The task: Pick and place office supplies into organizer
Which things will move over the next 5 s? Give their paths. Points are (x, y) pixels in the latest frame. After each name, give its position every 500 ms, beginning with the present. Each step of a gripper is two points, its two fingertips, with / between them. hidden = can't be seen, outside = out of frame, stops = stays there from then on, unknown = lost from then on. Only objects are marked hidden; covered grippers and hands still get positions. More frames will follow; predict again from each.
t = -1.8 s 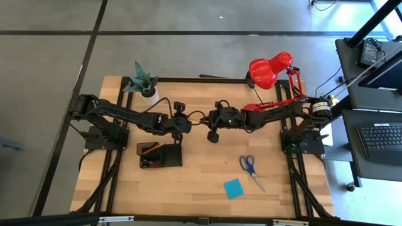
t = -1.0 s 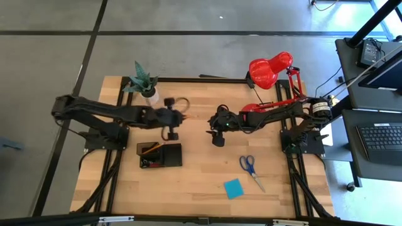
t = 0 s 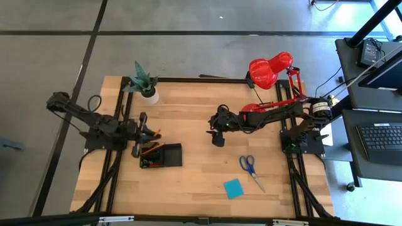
orange pencil: (156, 134) (155, 141) (154, 145) stops
robot's left gripper: (161, 135)/(161, 136) (161, 145)/(161, 146) (161, 145)/(161, 145) (161, 145)/(161, 145) (161, 146)/(161, 146) (161, 146)/(161, 147) (161, 144)/(160, 148) (159, 127)/(160, 132) (159, 124)/(160, 129) (159, 125)/(160, 130) (160, 128)/(161, 133)
robot's right gripper: (206, 132)/(207, 122) (205, 131)/(208, 122) (205, 131)/(207, 122) (205, 131)/(207, 122) (205, 132)/(208, 122) (205, 132)/(208, 122) (205, 132)/(208, 122) (210, 137)/(212, 128) (226, 149)/(230, 141) (240, 162)/(247, 156) (242, 167)/(249, 161)

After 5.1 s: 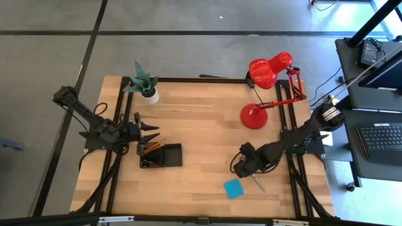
blue-handled scissors: (251, 170) (251, 170) (251, 170) (251, 170) (251, 170) (251, 170) (251, 170) (250, 170) (247, 168) (232, 154) (205, 133)
robot's right gripper: (242, 167)/(249, 161) (242, 167)/(249, 162) (242, 167)/(249, 161) (241, 168)/(249, 162) (241, 167)/(248, 162) (242, 166)/(248, 163) (243, 165)/(248, 162) (244, 163)/(246, 161) (242, 163)/(245, 161) (224, 149)/(226, 146) (198, 130)/(201, 126)

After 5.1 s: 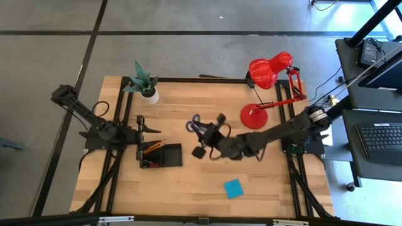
blue-handled scissors: (200, 129) (182, 117) (172, 116) (169, 118) (168, 119) (167, 120) (161, 121) (150, 121) (139, 133) (137, 140) (142, 141)
robot's left gripper: (162, 133)/(162, 141) (166, 119)/(170, 127) (172, 114)/(176, 121) (169, 114)/(172, 118) (170, 115)/(172, 118) (170, 116)/(171, 117) (170, 116)/(171, 117) (160, 114)/(161, 115) (144, 131)/(145, 132) (139, 142)/(140, 144) (147, 158)/(147, 160)
robot's right gripper: (192, 126)/(194, 123) (173, 112)/(176, 108) (163, 115)/(165, 111) (163, 117)/(165, 114) (163, 119)/(165, 115) (163, 120)/(164, 118) (165, 124)/(171, 116) (177, 142)/(183, 135) (188, 138)/(192, 134) (203, 129)/(203, 129) (205, 139)/(205, 139)

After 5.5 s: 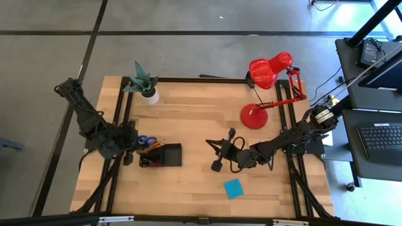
blue-handled scissors: (148, 143) (149, 143) (151, 143) (153, 143) stops
robot's left gripper: (149, 145)/(149, 146) (149, 142)/(149, 143) (151, 141)/(151, 142) (152, 144)/(153, 145) (154, 145)/(154, 146) (154, 144)/(155, 147) (149, 142)/(149, 146) (147, 127)/(148, 131) (152, 138)/(151, 143) (153, 156)/(151, 161) (178, 172)/(176, 177)
robot's right gripper: (205, 141)/(206, 141) (205, 138)/(205, 138) (206, 139)/(206, 139) (206, 139)/(206, 139) (206, 139)/(207, 139) (206, 139)/(207, 139) (206, 139)/(207, 139) (206, 147)/(206, 147) (208, 168)/(208, 167) (210, 174)/(210, 174) (211, 174)/(211, 174)

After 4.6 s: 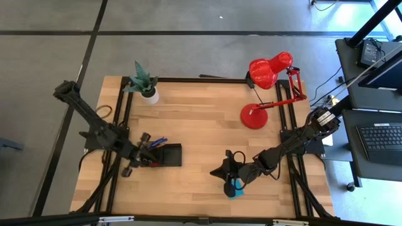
robot's left gripper: (156, 161)/(154, 166) (184, 174)/(183, 179) (210, 180)/(209, 185) (227, 185)/(227, 190) (228, 182)/(229, 185) stops
robot's right gripper: (210, 174)/(210, 174) (212, 175)/(212, 174) (228, 182)/(228, 182) (239, 199)/(239, 199) (241, 200)/(241, 199) (240, 200)/(240, 200) (239, 200)/(239, 200) (238, 205)/(238, 204) (245, 203)/(244, 194) (251, 202)/(250, 194) (250, 199)/(250, 192)

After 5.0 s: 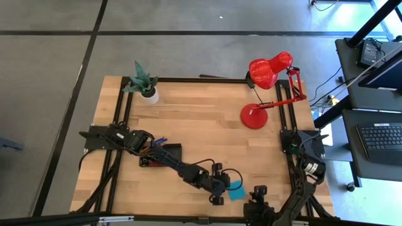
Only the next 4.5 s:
robot's left gripper: (227, 185)/(227, 185) (228, 185)/(229, 186) (229, 185)/(229, 186) (229, 185)/(229, 186) (230, 185)/(230, 186) (229, 186)/(229, 187) (229, 186)/(229, 187) (230, 185)/(230, 186) (229, 183)/(229, 185) (216, 170)/(216, 173)
robot's right gripper: (250, 199)/(250, 192) (247, 200)/(248, 193) (243, 197)/(243, 190) (242, 195)/(242, 188) (238, 195)/(239, 188) (234, 196)/(235, 188) (234, 197)/(236, 190) (235, 196)/(235, 193) stops

